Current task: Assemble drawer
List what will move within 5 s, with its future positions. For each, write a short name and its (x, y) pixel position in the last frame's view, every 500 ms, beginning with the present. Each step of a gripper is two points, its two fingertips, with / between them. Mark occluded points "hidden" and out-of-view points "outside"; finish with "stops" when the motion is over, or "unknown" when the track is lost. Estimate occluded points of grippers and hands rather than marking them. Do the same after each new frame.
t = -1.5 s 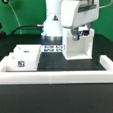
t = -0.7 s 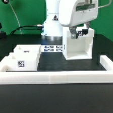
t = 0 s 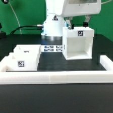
white drawer housing: (78, 43) (78, 43) (78, 43) (78, 43) (78, 43) (78, 43) (78, 43) (78, 43) (77, 46) (77, 50) (77, 53)
gripper: (72, 29)/(84, 27) (71, 29)/(85, 27) (79, 27)/(93, 26) (80, 27)/(95, 26) (83, 28)/(97, 27) (82, 33)/(97, 31) (89, 32)/(91, 32) (89, 32)/(90, 32) (89, 32)/(90, 32) (90, 37)/(91, 37) (91, 41)/(92, 41)

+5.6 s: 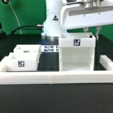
white drawer housing: (77, 53) (78, 52) (83, 51) (88, 51) (90, 51) (94, 54) (97, 55) stops
gripper: (92, 40)/(94, 40) (92, 41)/(93, 41) (92, 40)/(93, 40) (94, 41)/(94, 41) (95, 40)/(96, 40) (99, 44)/(100, 44) (102, 47)/(103, 48) (101, 47)/(104, 48) (99, 45)/(108, 48) (85, 30)/(100, 27) (79, 31)/(99, 29)

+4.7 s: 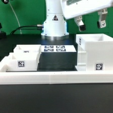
white drawer with knob: (23, 62) (23, 62) (23, 62) (23, 62) (23, 62) (23, 62) (23, 62) (23, 62) (23, 62) (24, 61) (26, 60)
gripper: (84, 30)/(100, 27) (67, 32)/(88, 29) (57, 33)/(78, 30) (37, 40)/(57, 38) (28, 47)/(47, 46) (28, 48)/(47, 47) (27, 57)/(45, 57) (27, 61)/(44, 62) (26, 62)/(43, 62) (36, 62)/(37, 62) (36, 62)/(37, 62)

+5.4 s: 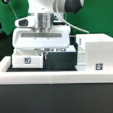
white drawer with knob: (28, 59) (30, 59) (31, 60) (38, 60) (44, 61) (48, 61) (53, 62) (57, 63) (52, 63) (47, 62) (53, 62)
gripper: (41, 60)/(42, 60) (40, 59)/(42, 59) (41, 59)/(42, 59) (43, 59)/(44, 59) (47, 59)/(47, 59) (50, 59)/(50, 59) (56, 59)/(56, 59) (56, 59)/(56, 58) (54, 59)/(54, 59) (47, 59)/(47, 59) (50, 60)/(50, 60)

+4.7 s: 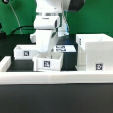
white drawer with knob: (48, 62) (57, 62) (52, 63) (53, 63) (52, 63) (54, 63) (56, 63) (57, 63) (59, 64) (61, 64) (63, 65)
gripper: (49, 60)/(49, 59) (56, 60)/(56, 60) (52, 60)/(53, 59) (55, 59)/(55, 58) (51, 59)/(51, 58) (53, 58)/(53, 58) (56, 59)/(56, 59) (58, 60)/(58, 59) (57, 61)/(57, 60) (56, 62)/(56, 62) (58, 63)/(57, 62)

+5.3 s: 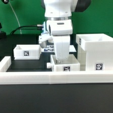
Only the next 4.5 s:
white drawer with knob: (65, 65) (66, 66) (68, 66) (68, 67) (68, 67) (68, 67) (69, 66) (69, 66) (68, 66) (70, 66)
gripper: (59, 63)/(59, 63) (61, 64)/(61, 63) (63, 64)/(63, 64) (63, 64)/(63, 64) (63, 65)/(63, 64) (63, 65)/(63, 64) (65, 62)/(65, 61) (64, 62)/(64, 62) (64, 62)/(64, 62) (66, 63)/(66, 62)

